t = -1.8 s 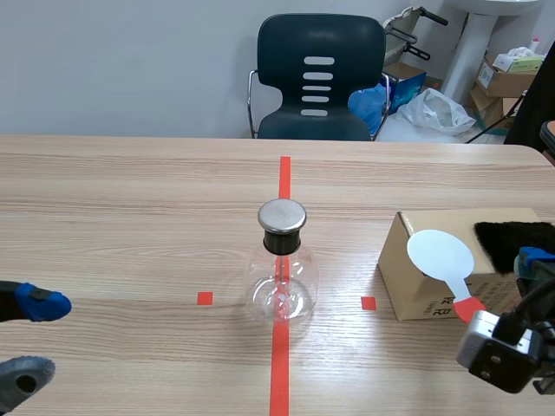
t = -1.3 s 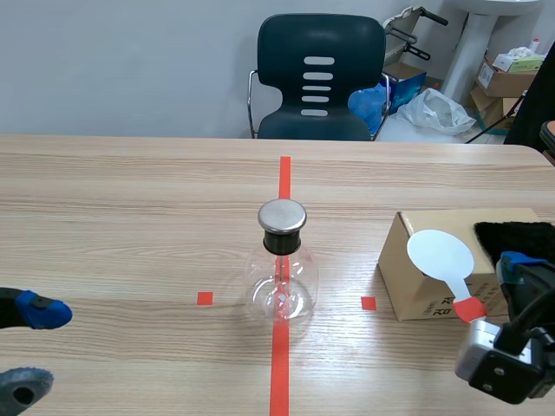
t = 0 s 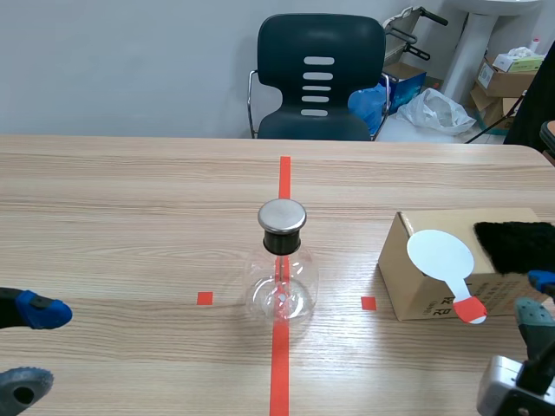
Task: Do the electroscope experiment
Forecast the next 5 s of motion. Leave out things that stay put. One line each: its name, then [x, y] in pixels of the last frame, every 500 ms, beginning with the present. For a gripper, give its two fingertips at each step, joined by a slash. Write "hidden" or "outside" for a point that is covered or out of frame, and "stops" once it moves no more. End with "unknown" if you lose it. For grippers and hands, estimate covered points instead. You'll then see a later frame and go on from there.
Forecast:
robot's right gripper: [525, 296]/[539, 275] [484, 337]/[511, 286] [452, 326]/[483, 275] [451, 308]/[483, 263] [469, 288]/[472, 284] stops

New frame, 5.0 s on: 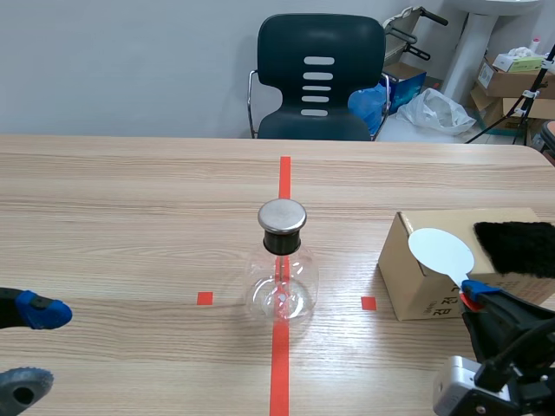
white paddle with red-taped handle: [447, 265] [447, 265] [447, 265] [456, 204] [422, 187] [381, 186] [364, 198] stops
robot's left gripper: [63, 318]/[48, 368] [66, 323]/[52, 373] [94, 325]/[87, 372] [198, 301]/[198, 301] [206, 274]/[206, 274] [216, 283]/[216, 283] stops
robot's right gripper: [470, 286]/[470, 285] [470, 286]/[470, 285] [470, 286]/[470, 285] [481, 227]/[481, 226] [429, 209]/[430, 208] [388, 203]/[388, 202] [371, 214]/[371, 213] stops

